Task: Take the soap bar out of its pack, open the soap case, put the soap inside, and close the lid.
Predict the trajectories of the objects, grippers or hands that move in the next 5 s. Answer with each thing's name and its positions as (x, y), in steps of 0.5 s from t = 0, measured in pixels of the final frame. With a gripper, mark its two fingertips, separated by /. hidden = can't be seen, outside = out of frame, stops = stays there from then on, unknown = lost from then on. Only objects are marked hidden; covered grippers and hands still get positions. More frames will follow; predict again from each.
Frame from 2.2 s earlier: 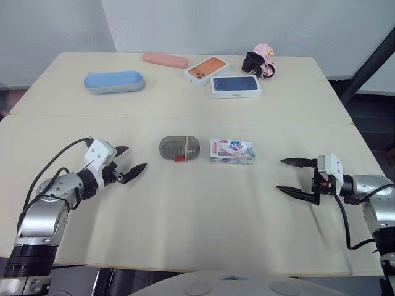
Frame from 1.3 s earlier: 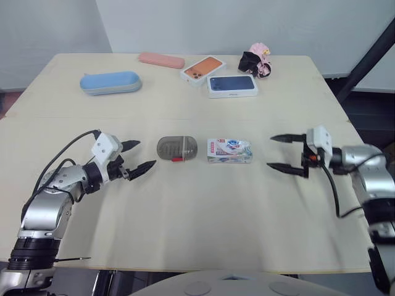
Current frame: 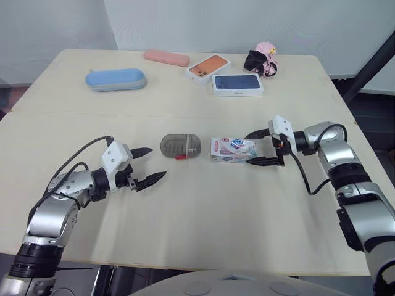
white printed soap pack: (233, 150) (233, 150) (233, 150) (233, 150) (232, 151) (231, 152) (237, 149) (247, 144) (261, 142) (277, 142) (292, 127)
green soap bar: hidden hidden hidden hidden (227, 156) (227, 156) (233, 153) (244, 148) (248, 150) (251, 153) (253, 155)
left gripper: (153, 149)/(167, 171) (154, 149)/(168, 172) (157, 149)/(171, 172) (164, 155)/(174, 180) (166, 157)/(176, 183) (165, 156)/(175, 182) (164, 156)/(175, 182) (164, 155)/(174, 181) (165, 155)/(175, 182) (167, 155)/(176, 182) (168, 154)/(177, 180)
right gripper: (244, 138)/(246, 162) (248, 139)/(248, 163) (252, 141)/(248, 158) (251, 142)/(248, 156) (250, 144)/(247, 152) (250, 146)/(247, 150) (257, 141)/(255, 146) (269, 133)/(267, 138) (283, 130)/(281, 136) (299, 129)/(297, 135) (314, 118)/(313, 123)

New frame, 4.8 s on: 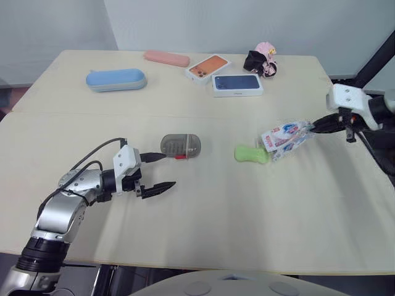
white printed soap pack: (286, 139) (298, 115) (306, 121) (313, 130) (316, 132) (318, 133) stops
translucent gray soap case body with red tab: (176, 147) (178, 146) (178, 146) (176, 147) (176, 148) (177, 148) (177, 147) (177, 147) (180, 150) (183, 152) (187, 155)
translucent gray soap case lid: (194, 146) (197, 146) (197, 146) (195, 146) (194, 147) (195, 147) (195, 147) (196, 147) (198, 148) (203, 150) (207, 153)
gray slotted soap tray: (180, 147) (182, 147) (183, 147) (181, 148) (180, 149) (181, 149) (181, 148) (181, 148) (184, 150) (188, 152) (191, 155)
left gripper: (167, 155)/(177, 182) (168, 152)/(178, 178) (167, 150)/(177, 175) (167, 149)/(178, 176) (166, 147)/(176, 173) (165, 141)/(175, 166) (167, 134)/(172, 158) (172, 135)/(175, 158) (178, 138)/(181, 162) (182, 140)/(185, 165) (186, 142)/(189, 168)
right gripper: (311, 125)/(309, 130) (319, 114)/(317, 118) (322, 129)/(320, 132) (325, 139)/(319, 143) (321, 130)/(305, 141) (281, 153)/(276, 180) (273, 160)/(271, 189) (268, 160)/(264, 187) (268, 161)/(264, 189) (260, 157)/(255, 182) (251, 153)/(247, 176)

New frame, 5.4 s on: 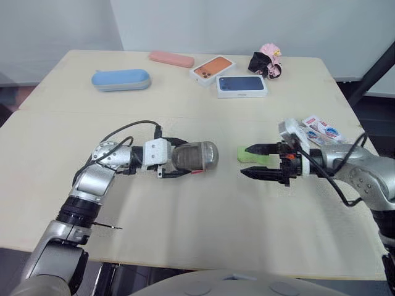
white printed soap pack: (322, 133) (322, 133) (322, 133) (323, 133) (324, 133) (324, 134) (325, 134) (326, 135) (328, 136) (329, 136) (324, 134)
translucent gray soap case body with red tab: (189, 157) (195, 161) (197, 162) (197, 162) (196, 164) (195, 165) (194, 167) (193, 168) (192, 166) (191, 165) (189, 168)
translucent gray soap case lid: (211, 155) (217, 159) (219, 160) (223, 160) (237, 157) (266, 149) (296, 143) (292, 150) (290, 152) (288, 153) (284, 151)
gray slotted soap tray: (194, 157) (200, 161) (203, 163) (203, 163) (201, 164) (199, 165) (198, 166) (197, 168) (196, 166) (196, 165) (195, 169)
left gripper: (189, 144)/(191, 171) (195, 146)/(197, 175) (198, 147)/(200, 177) (198, 148)/(200, 177) (196, 149)/(199, 178) (195, 151)/(198, 180) (193, 152)/(197, 181) (192, 154)/(196, 183) (190, 152)/(195, 181) (189, 151)/(193, 179) (189, 154)/(190, 182)
right gripper: (244, 150)/(240, 171) (228, 156)/(224, 165) (218, 158)/(215, 160) (220, 159)/(217, 161) (237, 156)/(234, 157) (266, 149)/(264, 150) (294, 144)/(292, 144) (289, 150)/(288, 151) (274, 150)/(273, 165) (262, 153)/(261, 181) (260, 168)/(260, 198)

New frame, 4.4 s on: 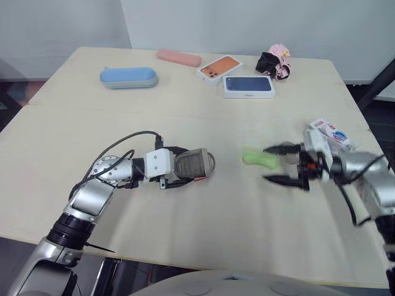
white printed soap pack: (330, 137) (325, 135) (320, 132) (318, 132) stops
green soap bar: (260, 158) (257, 157) (253, 155) (252, 155) (252, 155) (252, 155) (251, 155) (250, 155) (250, 155) (251, 155) (237, 160)
translucent gray soap case body with red tab: (191, 164) (190, 167) (188, 171) (185, 170) (171, 170) (161, 170) stops
translucent gray soap case lid: (289, 153) (285, 151) (281, 149) (280, 149) (280, 149) (280, 149) (279, 149) (278, 149) (278, 149) hidden hidden
gray slotted soap tray: (196, 164) (195, 168) (195, 172) (200, 172) stops
left gripper: (189, 150)/(194, 179) (189, 154)/(191, 181) (189, 157)/(188, 183) (186, 157)/(184, 182) (171, 157)/(169, 182) (163, 155)/(161, 182) (157, 159)/(159, 186) (146, 166)/(156, 194) (142, 170)/(153, 200) (143, 171)/(153, 201) (143, 168)/(153, 197)
right gripper: (262, 150)/(262, 177) (260, 165)/(261, 195) (258, 180)/(259, 212) (257, 180)/(258, 213) (256, 179)/(257, 211) (256, 177)/(257, 210) (252, 164)/(253, 194) (246, 142)/(245, 169) (246, 138)/(244, 162) (247, 144)/(245, 163) (234, 152)/(231, 168)

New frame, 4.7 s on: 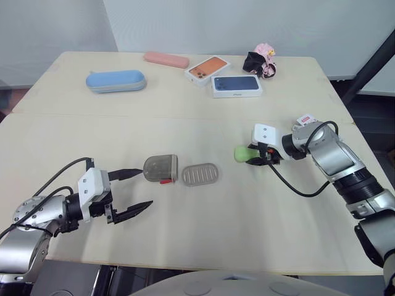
green soap bar: (251, 155) (227, 163) (203, 172) (200, 173) stops
left gripper: (144, 170)/(154, 200) (142, 166)/(153, 195) (141, 161)/(152, 190) (140, 160)/(150, 188) (139, 159)/(148, 188) (151, 147)/(153, 176) (157, 150)/(157, 178) (163, 154)/(162, 179) (162, 152)/(163, 178) (162, 154)/(162, 181) (164, 157)/(163, 183)
right gripper: (248, 147)/(245, 162) (224, 155)/(222, 171) (201, 164)/(200, 180) (204, 161)/(203, 183) (213, 156)/(213, 184) (238, 166)/(240, 197) (241, 174)/(241, 204) (241, 174)/(241, 204) (243, 174)/(243, 205) (220, 151)/(221, 181) (199, 156)/(201, 184)

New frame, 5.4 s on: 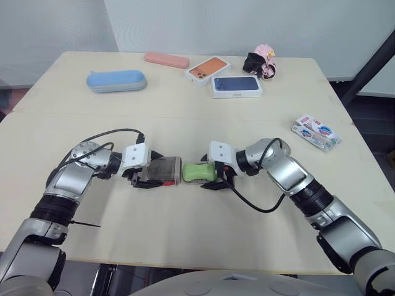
white printed soap pack: (317, 133) (317, 133) (317, 133) (317, 133) (317, 133) (317, 133) (317, 133) (317, 133) (320, 134) (324, 136) (327, 137)
green soap bar: (200, 172) (203, 168) (204, 164) (202, 161) (197, 158) (188, 160) (188, 160) (189, 159) (194, 156) (206, 157) (214, 159)
translucent gray soap case body with red tab: (164, 170) (166, 169) (171, 168) (177, 164) (183, 162) (185, 162) (185, 161) (186, 160) (191, 157) (202, 157) (210, 159)
translucent gray soap case lid: (278, 149) hidden hidden hidden hidden (279, 149) (279, 149) hidden (281, 150) (284, 151) (286, 152)
gray slotted soap tray: (200, 174) (203, 170) (204, 166) (202, 163) (197, 160) (189, 162) (189, 161) (190, 160) (196, 157) (207, 158) (215, 159)
left gripper: (165, 157)/(164, 183) (167, 156)/(167, 182) (170, 154)/(171, 181) (177, 151)/(179, 178) (182, 148)/(185, 175) (183, 148)/(186, 175) (184, 148)/(186, 175) (185, 147)/(186, 174) (190, 144)/(193, 170) (201, 144)/(203, 171) (209, 146)/(211, 173)
right gripper: (201, 160)/(200, 186) (204, 158)/(204, 180) (205, 155)/(205, 176) (203, 152)/(202, 173) (203, 148)/(202, 170) (212, 145)/(212, 166) (212, 157)/(211, 160) (212, 158)/(211, 163) (232, 165)/(226, 175) (221, 165)/(216, 172) (211, 163)/(207, 166)

